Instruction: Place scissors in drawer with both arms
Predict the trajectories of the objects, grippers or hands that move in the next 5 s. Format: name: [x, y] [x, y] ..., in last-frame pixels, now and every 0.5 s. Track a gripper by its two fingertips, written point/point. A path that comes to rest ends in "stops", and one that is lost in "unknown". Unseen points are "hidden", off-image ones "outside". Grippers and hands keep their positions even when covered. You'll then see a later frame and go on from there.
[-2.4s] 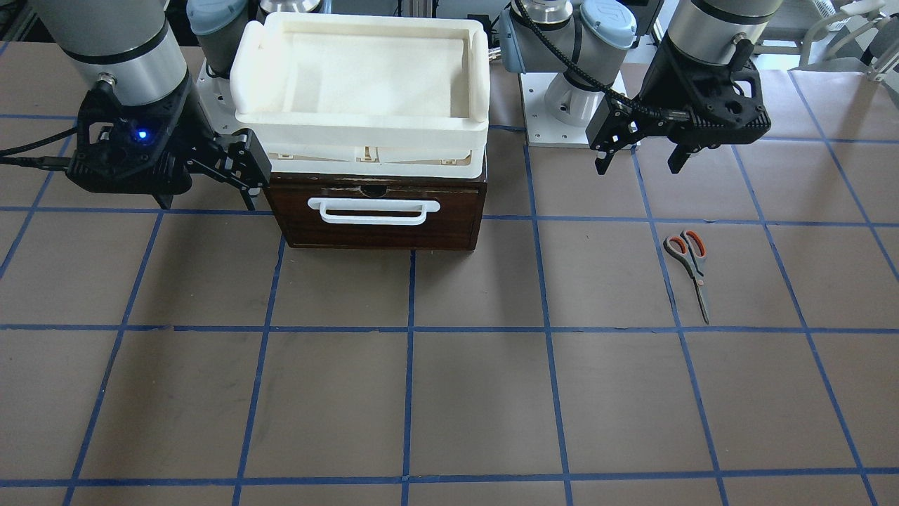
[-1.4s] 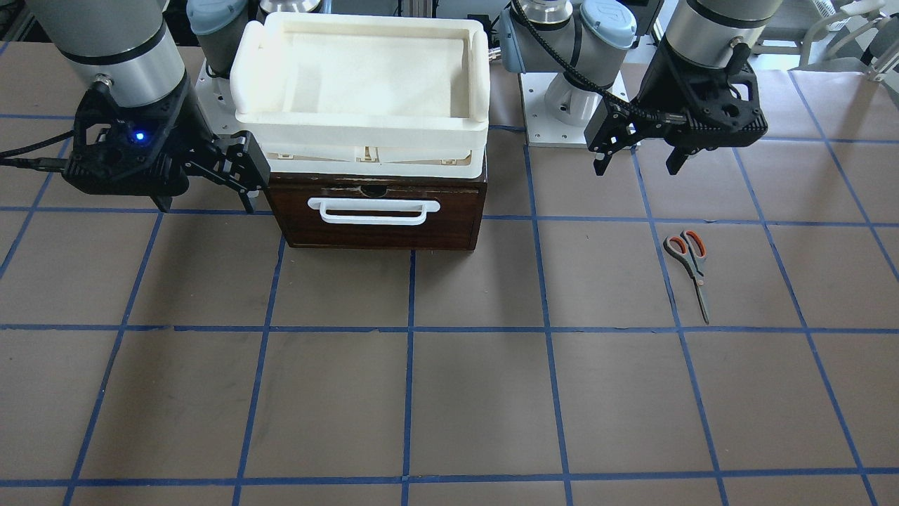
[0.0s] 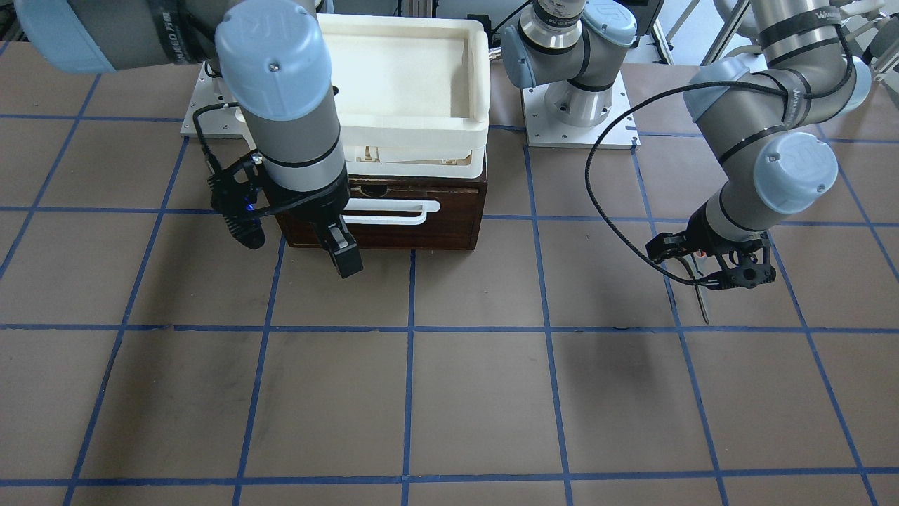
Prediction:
robot's left gripper: [702, 251]/[654, 259] [716, 272]/[671, 275] [728, 283]/[687, 283] [712, 279]/[674, 278] [712, 265]/[676, 264] [711, 265]/[677, 264] [711, 269]/[678, 269] [707, 272]/[676, 272] [704, 274]/[676, 274] [697, 274]/[683, 274] [709, 276]/[695, 276]
robot's right gripper: [343, 270]/[315, 218] [367, 278]/[353, 223] [372, 284]/[364, 230] [379, 284]/[372, 230] [378, 278]/[372, 224] [377, 279]/[373, 225] [376, 279]/[374, 226] [377, 276]/[374, 222] [380, 269]/[379, 215] stops

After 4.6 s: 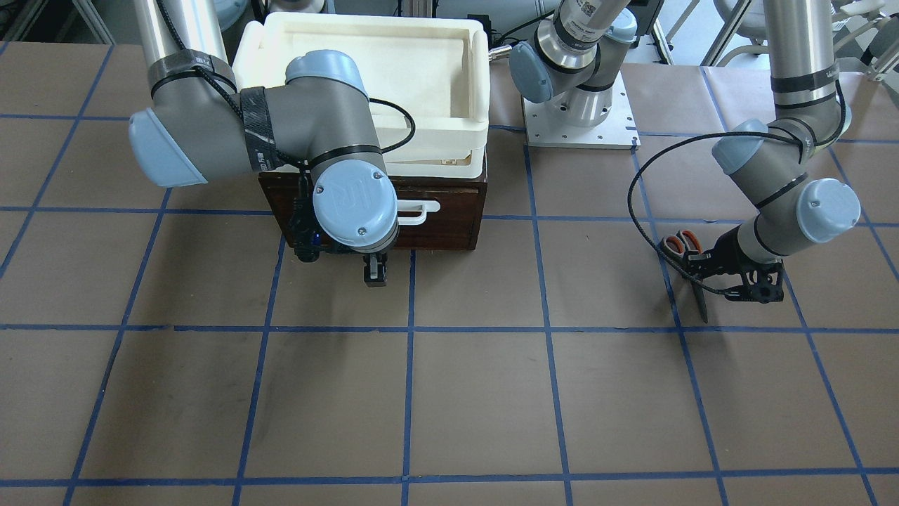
scissors with orange and grey handles: [690, 267] [703, 260] [717, 249] [735, 179] [663, 163] [614, 157] [601, 157] stops
wooden drawer with white handle: [377, 207] [377, 207] [377, 207] [377, 207] [376, 209] [374, 213] [374, 218] [373, 222] [372, 225] [371, 230] [370, 235]
robot's left gripper: [698, 274]/[683, 274] [715, 277]/[701, 277] [726, 259]/[710, 258] [749, 190]/[729, 188] [685, 167]/[664, 168] [626, 164]/[605, 164] [616, 164]/[596, 164] stops
robot's right gripper: [379, 266]/[378, 212] [378, 265]/[376, 212] [380, 268]/[377, 216] [381, 270]/[378, 218] [385, 282]/[378, 230] [388, 295]/[378, 243] [389, 313]/[377, 262] [391, 324]/[378, 272] [388, 330]/[375, 277] [389, 335]/[373, 282] [391, 346]/[374, 293]

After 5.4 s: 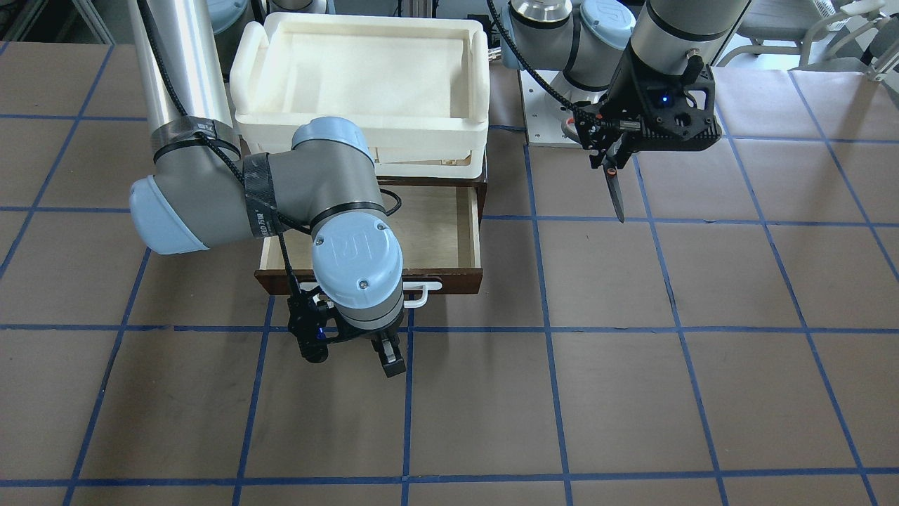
scissors with orange and grey handles: [601, 157] [601, 157] [601, 157] [602, 158] [605, 162] [608, 166] [559, 180] [509, 194] [464, 207] [434, 215] [405, 224]
robot's left gripper: [616, 165]/[595, 165] [615, 165]/[595, 165] [615, 165]/[595, 165] [615, 166]/[594, 165] [614, 168]/[593, 163] [609, 176]/[593, 163] [597, 188]/[588, 171] [526, 207]/[522, 189] [443, 220]/[443, 202] [392, 234]/[394, 217] [375, 239]/[377, 223]
robot's right gripper: [391, 357]/[373, 303] [386, 364]/[368, 309] [385, 375]/[366, 320] [387, 379]/[367, 324] [386, 364]/[365, 308] [366, 330]/[329, 280] [310, 292]/[243, 264] [283, 264]/[206, 250] [277, 255]/[197, 242] [269, 253]/[188, 248] [249, 256]/[166, 255]

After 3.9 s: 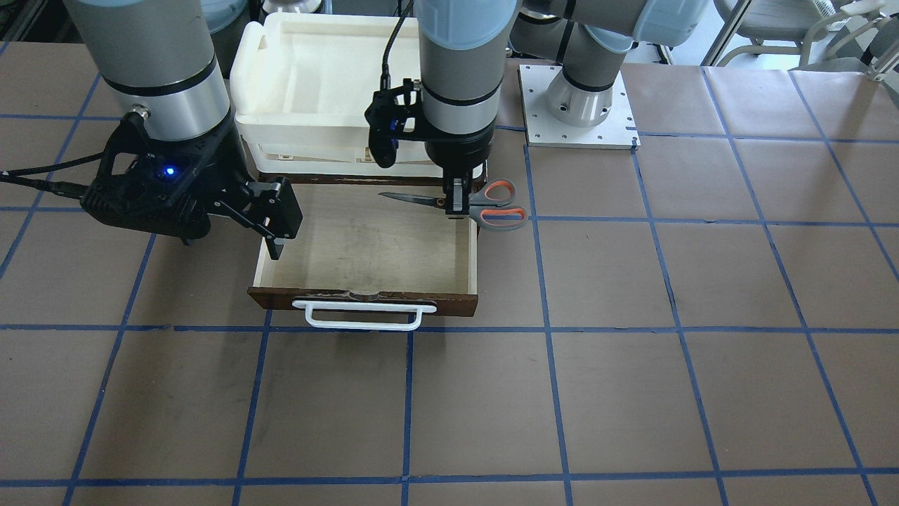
scissors with orange and grey handles: [469, 205] [440, 214] [411, 222] [388, 230] [388, 232] [388, 236] stops
robot's left gripper: [458, 216]/[458, 199] [399, 233]/[401, 217] [377, 239]/[379, 223] [376, 239]/[378, 223] [376, 239]/[378, 222] [373, 252]/[376, 202] [375, 246]/[377, 195] [437, 223]/[422, 172] [554, 188]/[494, 152] [620, 172]/[542, 166] [617, 166]/[546, 170]
robot's right gripper: [277, 256]/[198, 243] [271, 253]/[190, 247] [252, 256]/[170, 254] [242, 257]/[159, 257] [241, 256]/[158, 256] [240, 256]/[157, 256] [238, 256]/[157, 255] [244, 249]/[163, 249] [244, 242]/[162, 241] [247, 232]/[166, 232] [246, 226]/[167, 226]

